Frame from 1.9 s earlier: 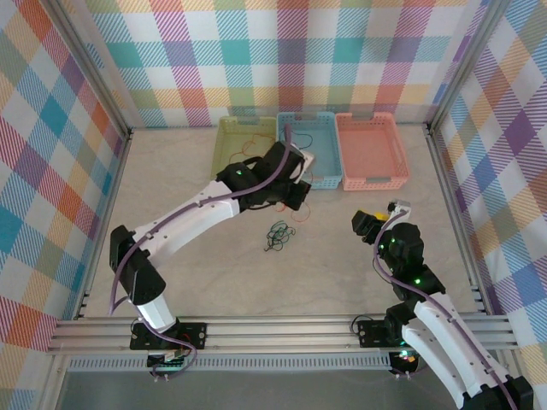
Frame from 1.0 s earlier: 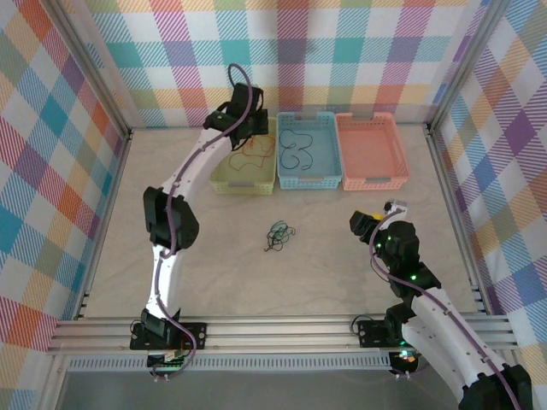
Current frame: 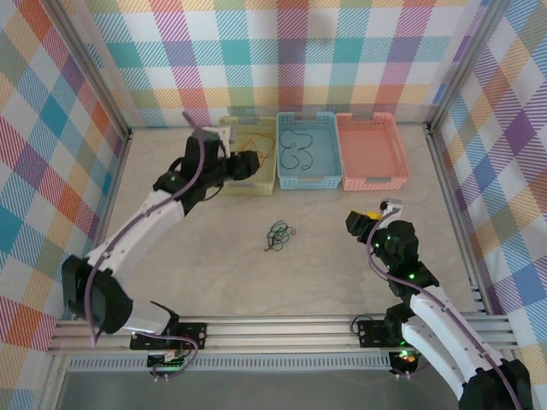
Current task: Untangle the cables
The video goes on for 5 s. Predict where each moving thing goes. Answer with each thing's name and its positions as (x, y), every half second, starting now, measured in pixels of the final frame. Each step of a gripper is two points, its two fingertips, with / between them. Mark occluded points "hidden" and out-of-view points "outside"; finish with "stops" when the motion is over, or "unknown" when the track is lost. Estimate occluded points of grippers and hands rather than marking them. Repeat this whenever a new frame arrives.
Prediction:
black cable: (279, 237) (279, 237) (279, 237) (279, 237) (277, 237) (282, 238) (287, 238) (291, 238) stops
green cable: (278, 234) (278, 234) (278, 234) (278, 234) (277, 235) (282, 237) (287, 239) (290, 240) stops
robot's left gripper: (240, 160)/(255, 158) (250, 206)/(262, 204) (254, 208)/(266, 207) (254, 211)/(265, 210) (253, 211)/(265, 209) (252, 213)/(264, 212) (270, 223)/(282, 222) (276, 230)/(289, 235) (279, 226)/(293, 231) (279, 221)/(292, 226) (280, 220)/(293, 224)
robot's right gripper: (351, 211)/(366, 213) (313, 213)/(325, 211) (287, 224)/(298, 219) (289, 228)/(299, 224) (287, 233)/(298, 228) (293, 230)/(294, 230) (300, 227)/(300, 227) (297, 225)/(298, 225) (296, 221)/(296, 221) (294, 214)/(295, 214) (294, 216)/(295, 216)

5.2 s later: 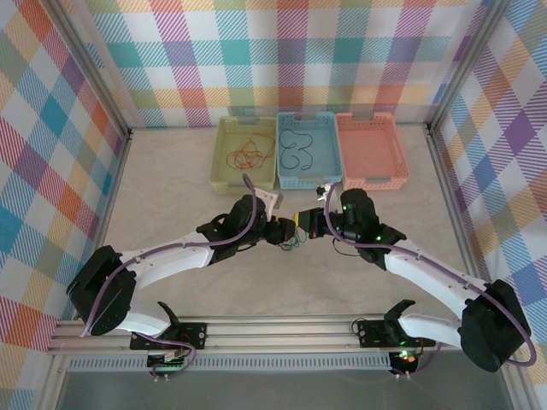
black cable: (292, 237) (293, 236) (290, 228) (290, 221) (290, 228) (290, 236) (290, 230) (289, 244) (288, 246) (290, 242) (289, 226)
green cable: (291, 240) (291, 240) (289, 229) (287, 218) (290, 217) (293, 216) (290, 227) (290, 257) (290, 263) (291, 252) (284, 222)
robot's left gripper: (281, 220)/(294, 224) (284, 218)/(298, 223) (283, 213)/(294, 217) (282, 208)/(294, 211) (277, 206)/(289, 208) (274, 205)/(285, 206) (268, 205)/(281, 206) (267, 215)/(283, 219) (288, 222)/(301, 230) (289, 210)/(302, 216) (284, 204)/(297, 208)
robot's right gripper: (295, 216)/(295, 216) (294, 214)/(294, 214) (294, 217)/(295, 217) (295, 221)/(295, 221) (295, 227)/(295, 227) (296, 230)/(296, 230) (298, 219)/(298, 219) (300, 214)/(300, 214) (298, 214)/(298, 214) (296, 219)/(297, 219) (293, 223)/(294, 223)

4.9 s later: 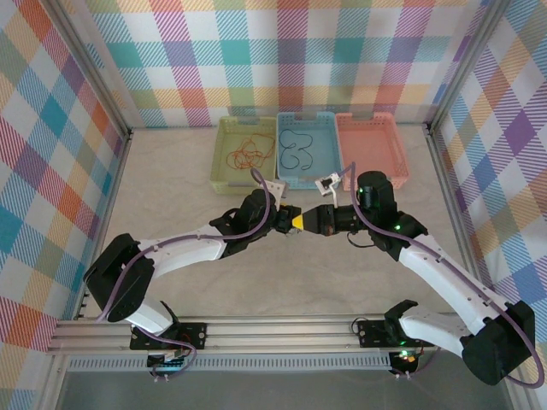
black cable: (289, 226) (289, 224) (290, 227) (288, 223) (294, 209) (306, 203) (328, 213) (351, 226) (349, 224) (306, 197) (309, 205)
green cable: (285, 224) (279, 217) (267, 217) (258, 230) stops
robot's left gripper: (285, 205)/(297, 208) (281, 198)/(294, 201) (275, 197)/(287, 199) (268, 203)/(280, 204) (262, 203)/(273, 204) (254, 202)/(263, 202) (242, 201)/(249, 200) (230, 207)/(242, 205) (231, 201)/(244, 199) (230, 199)/(243, 198) (227, 206)/(241, 205)
robot's right gripper: (293, 223)/(294, 223) (298, 227)/(298, 227) (306, 220)/(306, 220) (315, 204)/(315, 203) (323, 194)/(323, 193) (345, 187)/(345, 186) (367, 187)/(367, 186) (399, 188)/(399, 188) (361, 174)/(361, 173) (332, 169)/(332, 169) (329, 156)/(330, 156)

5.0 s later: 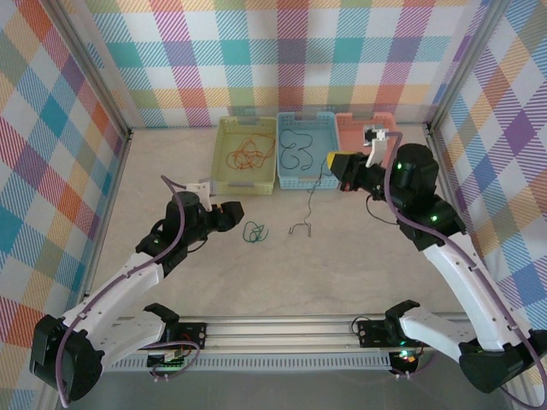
black cable: (309, 205) (324, 141) (312, 133) (306, 140) (307, 154) stops
green cable: (255, 232) (255, 232) (255, 232) (255, 232) (255, 232) (255, 232) (255, 232) (255, 232) (254, 232) (254, 227) (257, 218)
robot's left gripper: (227, 206)/(241, 205) (227, 210)/(241, 208) (227, 211)/(241, 210) (227, 214)/(241, 212) (225, 220)/(239, 218) (223, 222)/(237, 219) (221, 225)/(236, 223) stops
robot's right gripper: (330, 155)/(330, 155) (341, 67)/(342, 67) (336, 33)/(337, 33) (313, 106)/(323, 108) (277, 173)/(285, 170) (261, 230)/(265, 218) (258, 235)/(262, 220) (257, 232)/(259, 220) (257, 233)/(259, 222) (258, 228)/(258, 228) (267, 218)/(267, 217)

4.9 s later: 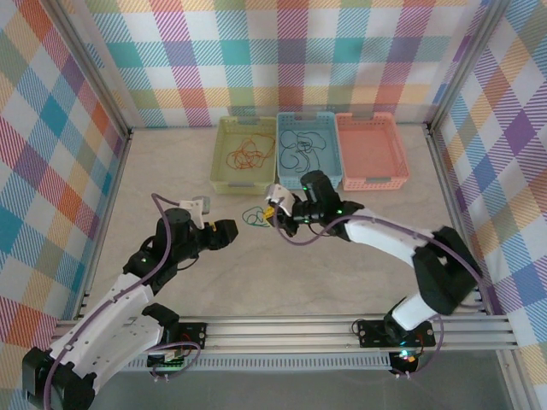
green cable: (256, 217) (261, 221) (266, 225) (267, 226) (267, 214) (267, 214) (266, 213) (265, 213) (263, 214) (259, 211) (261, 206)
robot's left gripper: (221, 225)/(236, 224) (236, 222)/(245, 219) (250, 225)/(257, 221) (260, 225)/(260, 225) (248, 219)/(249, 219) (245, 217)/(245, 217) (244, 210)/(244, 210) (245, 208)/(245, 208) (245, 209)/(246, 209) (241, 208)/(241, 208) (203, 201)/(204, 201)
robot's right gripper: (263, 218)/(264, 217) (273, 227)/(274, 226) (273, 226)/(273, 225) (274, 226)/(274, 225) (287, 211)/(287, 211) (293, 210)/(295, 208) (290, 220)/(300, 203) (285, 238)/(289, 221) (274, 241)/(276, 227) (280, 230)/(280, 229) (319, 209)/(320, 208)

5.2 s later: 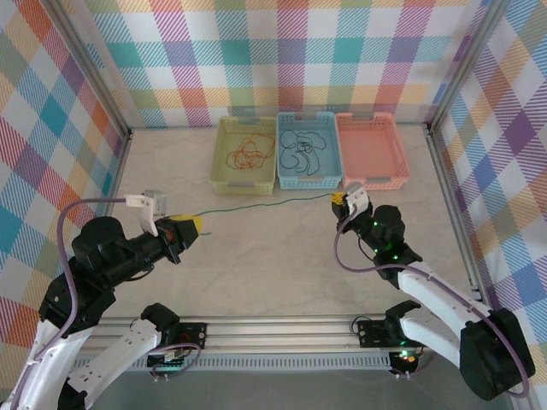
green cable: (263, 204) (275, 209) (282, 216) (282, 240) (285, 243) (286, 244) (285, 242) (278, 230) (276, 225) (277, 219) (306, 193)
robot's left gripper: (199, 216)/(199, 217) (210, 232)/(210, 232) (226, 233)/(227, 233) (242, 226)/(242, 227) (262, 228)/(262, 228) (262, 225)/(263, 225) (250, 220)/(251, 220) (249, 219)/(250, 219) (249, 219)/(250, 219) (248, 216)/(248, 216) (225, 212)/(249, 215)
robot's right gripper: (334, 196)/(335, 195) (350, 189)/(350, 189) (350, 193)/(350, 193) (308, 212)/(308, 211) (273, 216)/(274, 216) (269, 221)/(275, 214) (303, 211)/(320, 198) (292, 223)/(305, 210) (269, 244)/(278, 232) (267, 244)/(273, 236) (281, 219)/(282, 218)

